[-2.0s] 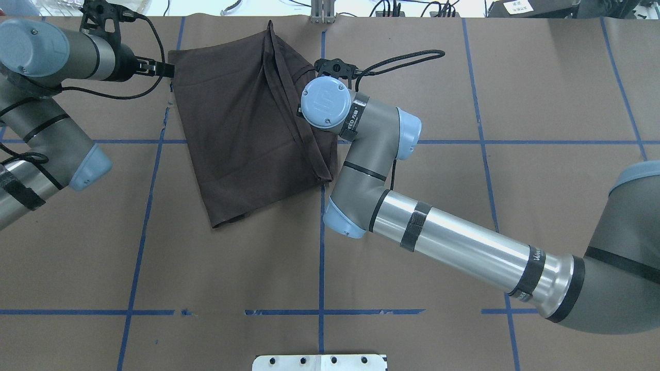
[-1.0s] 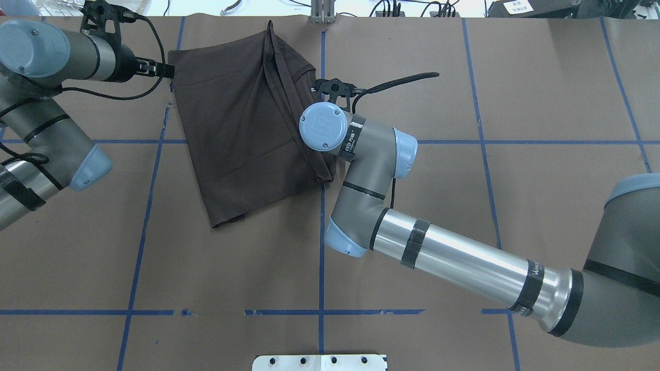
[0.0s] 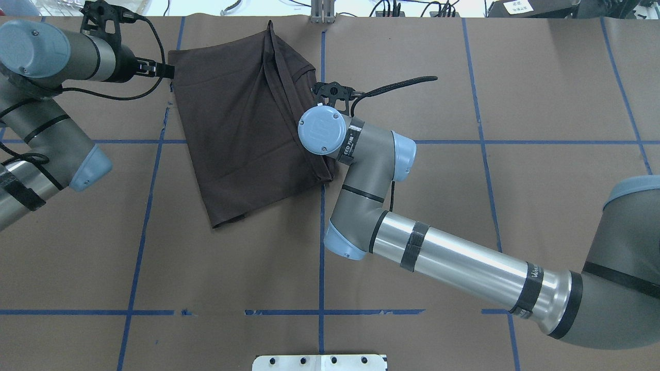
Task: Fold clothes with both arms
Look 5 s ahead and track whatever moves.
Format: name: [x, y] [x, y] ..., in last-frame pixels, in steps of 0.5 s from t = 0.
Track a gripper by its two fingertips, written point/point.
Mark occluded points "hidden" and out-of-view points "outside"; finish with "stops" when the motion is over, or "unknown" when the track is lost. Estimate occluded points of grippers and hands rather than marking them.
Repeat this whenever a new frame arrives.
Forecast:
dark brown T-shirt: [253, 123] [253, 123] [268, 133] [325, 176] [335, 184] [341, 189] stops
robot's left gripper: [137, 65]/[172, 72] [139, 67]/[175, 74] [145, 71]/[180, 77] [145, 71]/[181, 78] [147, 70]/[183, 76] [163, 83]/[197, 86] [164, 90]/[198, 93] stops
robot's right gripper: [331, 137]/[333, 137] [337, 139]/[337, 139] [362, 169]/[362, 169] [402, 215]/[402, 215] [417, 234]/[424, 234] [388, 257]/[421, 247] [383, 275]/[409, 255] [386, 278]/[402, 263] [385, 281]/[400, 267] [394, 270]/[395, 269] [408, 267]/[409, 266]

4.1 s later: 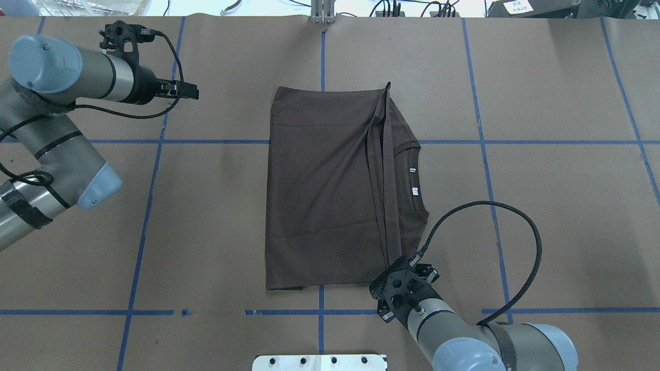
robot's left gripper: [163, 92]/[197, 94] [163, 92]/[197, 94] [163, 92]/[197, 94] [166, 96]/[200, 99] [169, 100]/[203, 103] [170, 100]/[203, 103] [172, 102]/[205, 105] stops
robot's right gripper: [386, 280]/[400, 268] [395, 269]/[395, 268] [412, 269]/[413, 268] [416, 280]/[417, 280] [406, 284]/[433, 277] [389, 262]/[428, 252] [368, 215]/[406, 205] [386, 220]/[423, 207] [394, 223]/[430, 209] [401, 225]/[437, 211] [407, 219]/[444, 205]

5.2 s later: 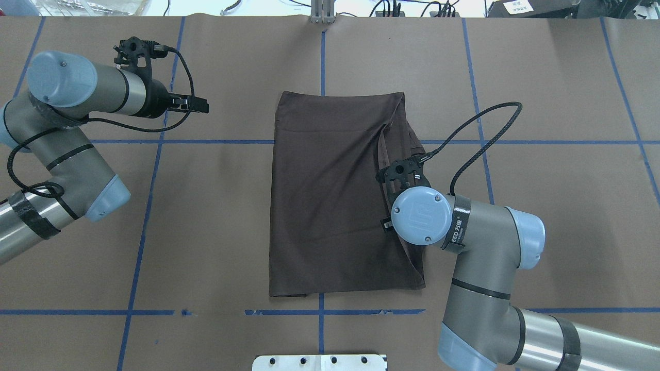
robot's left gripper: [174, 105]/[207, 108] [174, 105]/[207, 108] [174, 105]/[207, 108] [174, 106]/[207, 109] [174, 105]/[208, 108] [196, 127]/[229, 124] [222, 216]/[257, 205] [255, 293]/[283, 277] [268, 293]/[290, 281] [265, 287]/[288, 276] [270, 288]/[293, 277]
robot's right gripper: [400, 220]/[437, 205] [391, 231]/[428, 217] [396, 237]/[432, 222] [416, 227]/[452, 212] [426, 218]/[464, 204] [407, 217]/[446, 212] [411, 215]/[447, 223] [406, 219]/[442, 233] stops

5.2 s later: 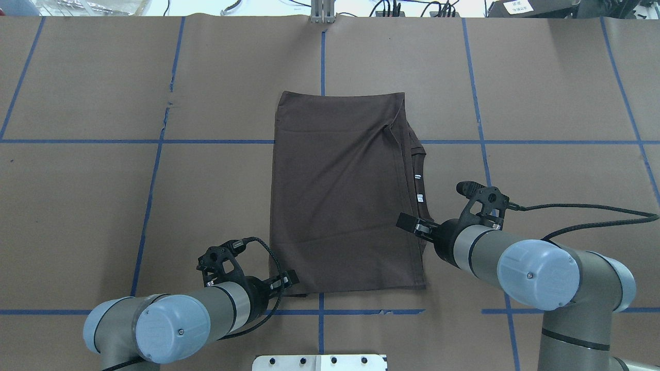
robot's left gripper: [272, 289]/[295, 278] [270, 291]/[294, 280] [270, 293]/[293, 282] [281, 288]/[286, 285] stops
robot's right gripper: [403, 220]/[439, 234] [403, 221]/[439, 234] [403, 221]/[439, 234] [403, 221]/[439, 235] [392, 231]/[426, 245] [384, 254]/[410, 268] [390, 260]/[415, 279] [392, 270]/[417, 289] stops

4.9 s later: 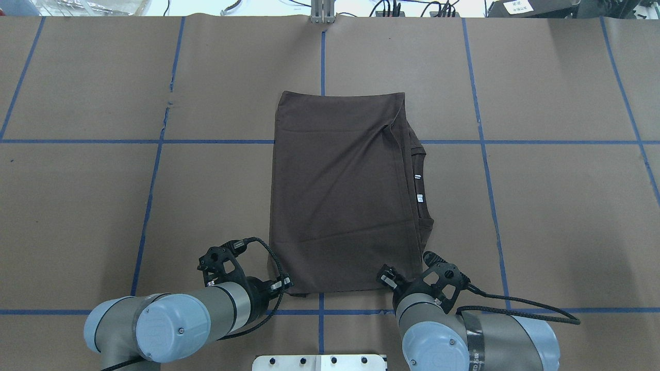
dark brown T-shirt: [346, 195] [346, 195] [346, 195] [346, 195] [344, 195] [341, 205] [336, 229] [333, 234] [333, 216] [334, 206] [335, 204]
robot's left gripper: [284, 285]/[286, 284] [284, 285]/[286, 284] [285, 285]/[286, 284] [285, 285]/[286, 285] [285, 285]/[286, 284] [269, 283]/[271, 283] [247, 298]/[249, 297] [266, 250]/[268, 250] [270, 175]/[271, 174] [278, 150]/[279, 149] [278, 149]/[280, 149]
robot's right gripper: [393, 271]/[417, 289] [390, 271]/[413, 289] [387, 268]/[410, 287] [389, 268]/[401, 279] [394, 271]/[395, 272] [377, 275]/[379, 277] [373, 322]/[375, 324] [385, 279]/[387, 281] [377, 216]/[379, 218] [375, 185]/[377, 187] [376, 177]/[378, 178]

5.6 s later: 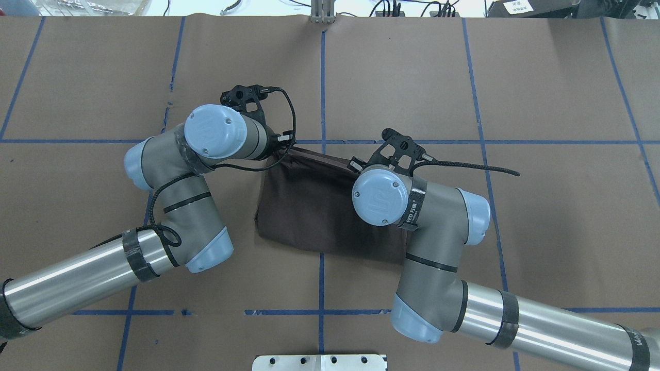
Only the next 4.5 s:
robot's left gripper: [272, 147]/[282, 145] [228, 138]/[263, 138] [223, 140]/[259, 140] [223, 141]/[259, 141] [231, 148]/[267, 144] [252, 164]/[288, 159] [261, 164]/[297, 159] [263, 163]/[299, 159] [268, 161]/[302, 157] [262, 157]/[297, 153]
robot's right gripper: [375, 173]/[381, 176] [346, 177]/[378, 189] [348, 190]/[385, 195] [384, 155]/[420, 158] [415, 127]/[452, 128] [402, 121]/[441, 122] stops

